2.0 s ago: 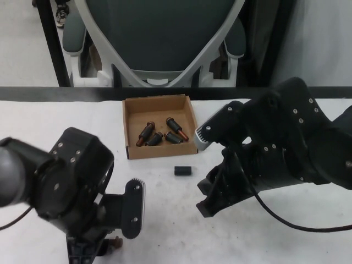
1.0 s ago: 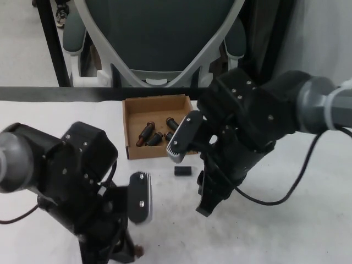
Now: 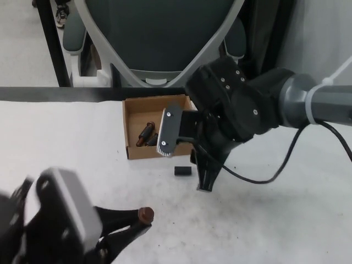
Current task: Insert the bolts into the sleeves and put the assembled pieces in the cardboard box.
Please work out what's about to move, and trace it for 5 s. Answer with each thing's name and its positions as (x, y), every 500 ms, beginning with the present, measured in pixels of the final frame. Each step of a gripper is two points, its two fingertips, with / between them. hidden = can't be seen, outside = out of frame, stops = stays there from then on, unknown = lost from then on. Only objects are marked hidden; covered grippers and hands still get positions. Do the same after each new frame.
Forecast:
rusty brown bolt: (141, 220) (96, 187) (71, 174) (70, 174) (71, 174) (71, 174) (75, 176) (82, 179) (98, 187) (107, 193) (116, 201)
black cylindrical sleeve: (183, 170) (183, 170) (183, 170) hidden hidden hidden hidden hidden (157, 231) (150, 236) (145, 243)
robot's left gripper: (138, 215)/(143, 223) (92, 174)/(98, 180) (67, 166)/(74, 172) (69, 165)/(75, 171) (71, 166)/(77, 172) (71, 166)/(77, 172) (76, 170)/(82, 176) (81, 168)/(86, 173) (97, 176)/(101, 181) (107, 182)/(110, 187) (109, 182)/(112, 188)
robot's right gripper: (197, 160)/(200, 142) (184, 153)/(186, 136) (191, 175)/(192, 159) (181, 178)/(183, 162) (180, 184)/(181, 168) (182, 178)/(183, 168) (186, 157)/(190, 148) (187, 156)/(193, 146) (153, 221)/(162, 207) (141, 242)/(150, 226) (134, 249)/(143, 231)

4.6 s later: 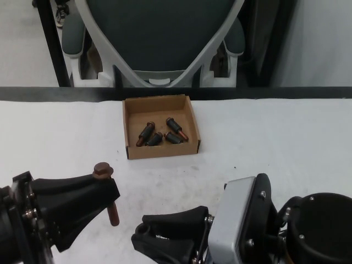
rusty brown bolt: (108, 194) (119, 204) (126, 211) (127, 213) (124, 214) (126, 219) (147, 216) (169, 174) (176, 128) (159, 125) (162, 120)
black cylindrical sleeve: (148, 238) (144, 245) (138, 250) (134, 247) (134, 235) (134, 230) (147, 215) (166, 183) hidden hidden (162, 117)
robot's left gripper: (107, 182)/(110, 187) (115, 189)/(118, 195) (125, 197)/(127, 204) (130, 202)/(132, 209) (128, 203)/(130, 210) (129, 209)/(132, 216) (118, 191)/(138, 228) (113, 189)/(114, 190) (96, 177)/(97, 178) (95, 176)/(96, 177) (83, 168)/(84, 168)
robot's right gripper: (139, 240)/(148, 224) (133, 251)/(142, 233) (125, 255)/(135, 237) (124, 252)/(134, 233) (128, 242)/(138, 224) (129, 227)/(140, 209) (134, 220)/(145, 203) (169, 166)/(181, 156) (171, 128)/(181, 122) (153, 119)/(161, 115) (156, 107)/(164, 103)

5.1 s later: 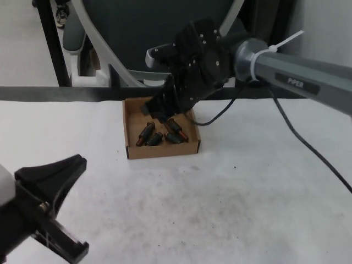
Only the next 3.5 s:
rusty brown bolt: (163, 119) (164, 131) (166, 138) stops
black cylindrical sleeve: (162, 117) (163, 130) (166, 137) stops
robot's left gripper: (79, 163)/(79, 164) outside outside outside outside outside outside (18, 216)/(19, 217)
robot's right gripper: (155, 111)/(163, 108) (162, 128)/(170, 125) (161, 132)/(175, 127) (165, 107)/(174, 103) (187, 78)/(187, 77) (290, 90)/(290, 90) outside outside

